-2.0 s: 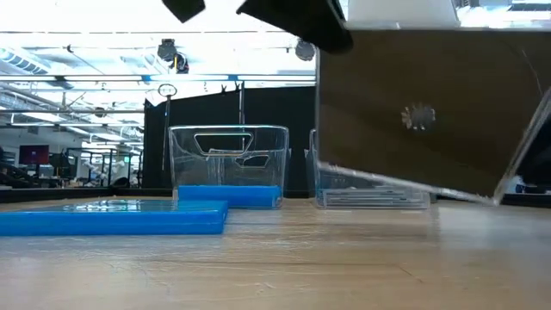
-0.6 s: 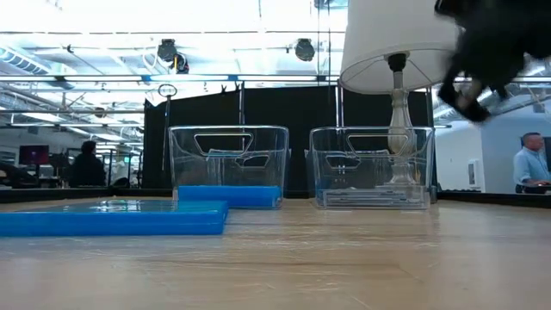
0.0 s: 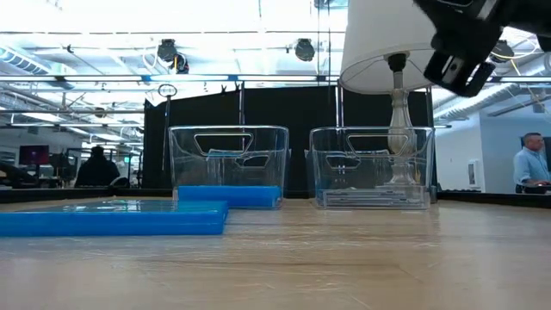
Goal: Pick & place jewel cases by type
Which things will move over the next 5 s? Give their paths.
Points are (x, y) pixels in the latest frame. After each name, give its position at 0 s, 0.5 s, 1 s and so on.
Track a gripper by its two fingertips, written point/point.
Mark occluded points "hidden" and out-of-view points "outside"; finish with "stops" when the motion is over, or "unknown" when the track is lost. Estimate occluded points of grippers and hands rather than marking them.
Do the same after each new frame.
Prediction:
clear jewel case with dark tray: hidden (331, 3) (314, 3) (306, 1) hidden hidden (334, 34) (361, 79) (366, 132) (347, 150) (339, 165)
clear plastic bin: (371, 167) (371, 167) (371, 167) (371, 167) (371, 167) (371, 167) (371, 167) (371, 167) (371, 167) (348, 168) (343, 168)
left gripper: outside outside outside outside outside outside outside (79, 21)/(67, 36) (67, 23)/(51, 40) (49, 24)/(30, 41) (45, 25)/(26, 41)
right gripper: (412, 0)/(422, 0) (392, 46)/(400, 0) (367, 23)/(375, 0) (351, 6)/(355, 0) (358, 1)/(361, 0) (372, 0)/(376, 0) (379, 10)/(382, 4) (384, 49)/(390, 44) (375, 97)/(381, 94) (367, 123)/(380, 123) (364, 144)/(379, 147)

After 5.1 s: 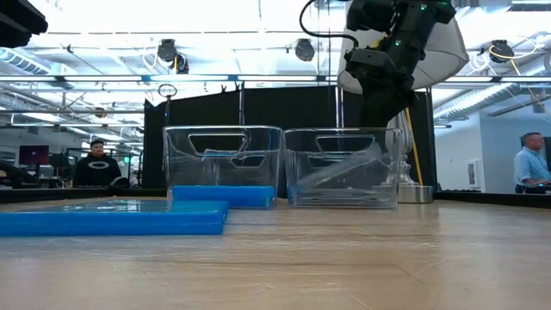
clear jewel case with dark tray: (338, 168) (341, 184) (342, 187) (342, 187) (342, 187) (342, 187) (342, 187) (356, 187) (387, 187) (403, 188) (405, 188)
clear plastic bin: (343, 168) (343, 168) (343, 168) (343, 168) (343, 168) (343, 168) (343, 168) (357, 166) (388, 162) (406, 159) (407, 159)
left gripper: (46, 25)/(26, 41) (43, 29)/(23, 46) (75, 59)/(58, 75) (90, 77)/(67, 89) (82, 81)/(52, 90) (69, 82)/(34, 90) (59, 84)/(19, 90) (51, 87)/(11, 91) (45, 84)/(4, 84) (44, 80)/(3, 79) (52, 82)/(16, 79)
right gripper: (363, 148)/(379, 152) (363, 112)/(371, 111) outside (362, 53)/(368, 59) (365, 83)/(366, 85) (369, 119)/(363, 118) (370, 148)/(361, 145) (379, 148)/(375, 146) (412, 144)/(408, 142) (426, 131)/(422, 128) (409, 91)/(404, 85)

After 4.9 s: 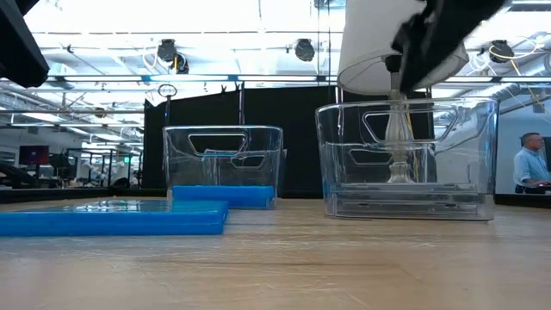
clear plastic bin with blue cases: (224, 166) (224, 166) (224, 166) (224, 166) (224, 166) (224, 166) (217, 166) (203, 165) (197, 164) stops
left gripper: (41, 80)/(2, 77) (96, 88)/(74, 87) (150, 97)/(147, 97) (205, 105)/(220, 107) (203, 127)/(213, 127) (201, 148)/(207, 148) (197, 156)/(201, 155) (184, 155)/(188, 154) (160, 126)/(166, 125) (132, 78)/(142, 76) (124, 110)/(133, 107)
right gripper: (406, 93)/(401, 89) (418, 84)/(413, 71) (430, 75)/(425, 53) (443, 65)/(437, 34) (452, 58)/(447, 32) (461, 50)/(457, 30) (461, 50)/(455, 28) (462, 42)/(456, 22) (453, 47)/(453, 42) (432, 65)/(440, 80) (393, 71)/(402, 86)

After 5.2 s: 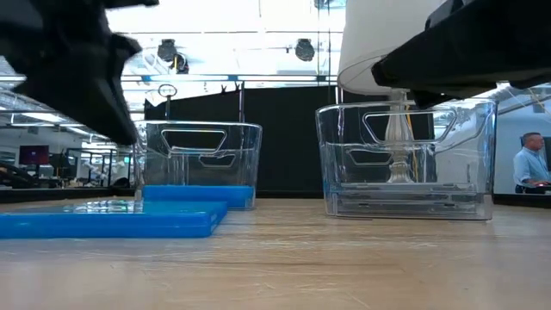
blue plastic disc case: (103, 219) (103, 219) (93, 237) (79, 243) (73, 245) (73, 245) (74, 245) (75, 245) (77, 245) (79, 245) (81, 231)
left gripper: (126, 144)/(134, 140) (129, 214)/(139, 210) (54, 236)/(70, 231) outside outside outside outside outside outside outside outside
right gripper: (373, 71)/(379, 81) (368, 91)/(375, 102) (364, 91)/(371, 101) (340, 80)/(347, 90) (298, 49)/(307, 61) (231, 127)/(239, 142) (209, 171)/(218, 187) (217, 191)/(226, 206) (209, 197)/(227, 211) (196, 201)/(226, 213) (193, 198)/(228, 215)

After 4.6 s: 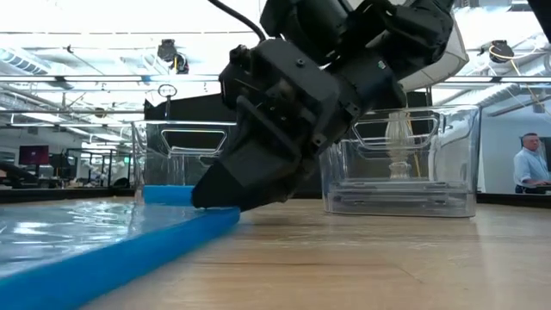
blue plastic disc case: (79, 245) (82, 228) (84, 211) (69, 177) (0, 93) hidden hidden (285, 20) (279, 31) (285, 25) (293, 17)
left gripper: outside outside outside outside outside outside outside (250, 34)/(248, 19) (253, 29)/(253, 15) (259, 23)/(260, 9) (266, 18)/(267, 5)
right gripper: (194, 201)/(226, 214) (193, 197)/(229, 215) (193, 193)/(232, 216) (183, 165)/(217, 174) (142, 65)/(151, 0) outside outside (387, 3)/(398, 0) (370, 27)/(379, 3) (350, 40)/(359, 7) (334, 36)/(347, 9)

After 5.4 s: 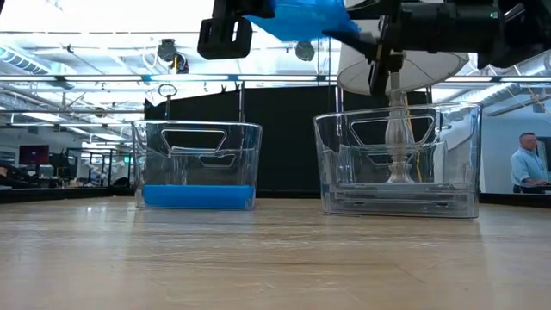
blue plastic disc case: (300, 10) (301, 30) (299, 24) (278, 24) (248, 30) (217, 74) (204, 114) (200, 137) (204, 143) (208, 148) (207, 155)
right gripper: (322, 32)/(337, 11) (326, 23)/(331, 17) (331, 10)/(333, 3) (305, 7)/(307, 1) (268, 15)/(271, 9) (236, 58)/(234, 51) (231, 96)/(222, 92) (229, 115)/(220, 110) (234, 117)/(224, 106) (238, 118)/(229, 102) (251, 138)/(235, 115)

